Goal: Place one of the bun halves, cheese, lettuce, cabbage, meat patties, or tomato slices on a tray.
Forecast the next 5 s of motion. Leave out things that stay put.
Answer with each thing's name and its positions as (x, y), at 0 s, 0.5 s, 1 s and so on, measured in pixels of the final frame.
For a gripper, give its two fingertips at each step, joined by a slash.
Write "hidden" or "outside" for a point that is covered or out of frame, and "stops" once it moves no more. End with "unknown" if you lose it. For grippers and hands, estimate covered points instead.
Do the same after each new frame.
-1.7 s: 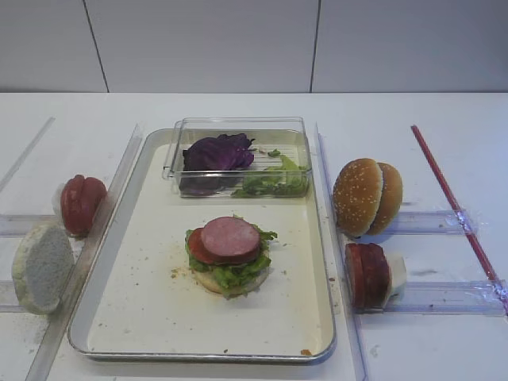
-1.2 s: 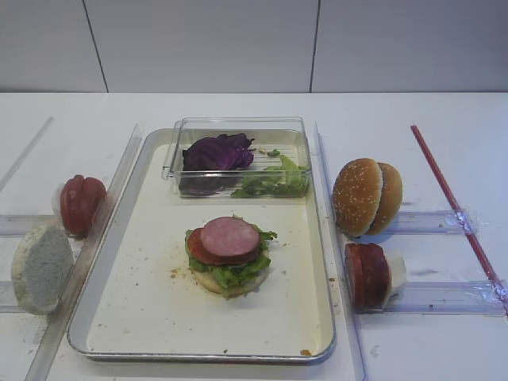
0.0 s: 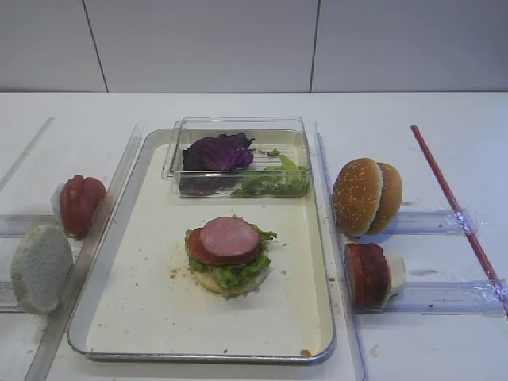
purple cabbage leaf: (213, 156) (213, 156) (213, 156) (213, 156) (213, 156) (213, 156) (215, 156) (216, 156) (224, 152) (228, 147) (231, 139)
robot's left gripper: outside outside outside/(43, 101) (117, 103)/(156, 107) (196, 128)/(230, 133) (204, 155)/(236, 159) (211, 159)/(230, 162) (215, 157)/(227, 159) (220, 148)/(232, 149) (222, 138)/(234, 139) (219, 129)/(232, 130)

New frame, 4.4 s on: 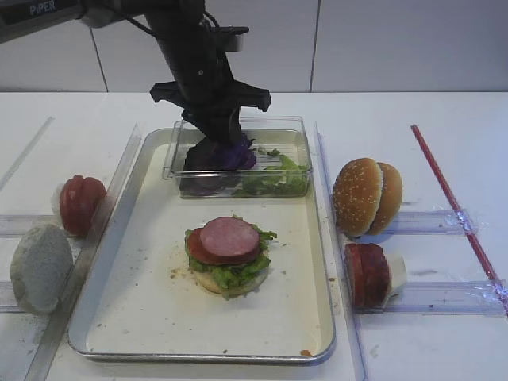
purple cabbage leaf: (228, 148) (231, 139) (232, 133) (232, 127) (232, 121) (222, 123) (215, 165) (217, 212) (222, 233) (226, 239) (227, 240)
robot's left gripper: (222, 141)/(234, 142) (220, 129)/(232, 130) (223, 129)/(227, 129) (225, 120)/(229, 120) (227, 98)/(231, 98) (206, 99)/(210, 99) (211, 144)/(216, 145) (212, 202)/(217, 203) (217, 217)/(222, 218) (220, 225)/(224, 227) (222, 225)/(226, 227)

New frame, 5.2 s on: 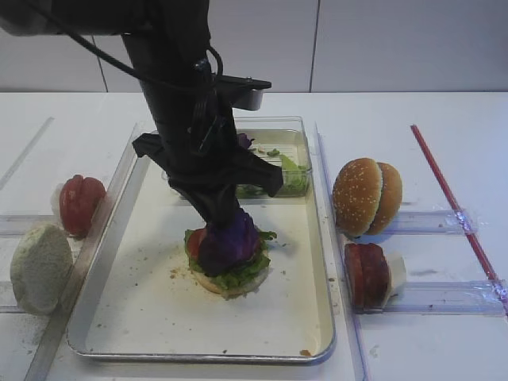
purple cabbage leaf: (227, 240) (230, 236) (232, 233) (239, 233) (253, 244) stops
robot's left gripper: (219, 225)/(225, 226) (209, 221)/(235, 230) (205, 223)/(235, 233) (218, 197)/(248, 206) (218, 197)/(248, 206) (211, 184)/(242, 192) (124, 129)/(156, 133) outside outside outside outside

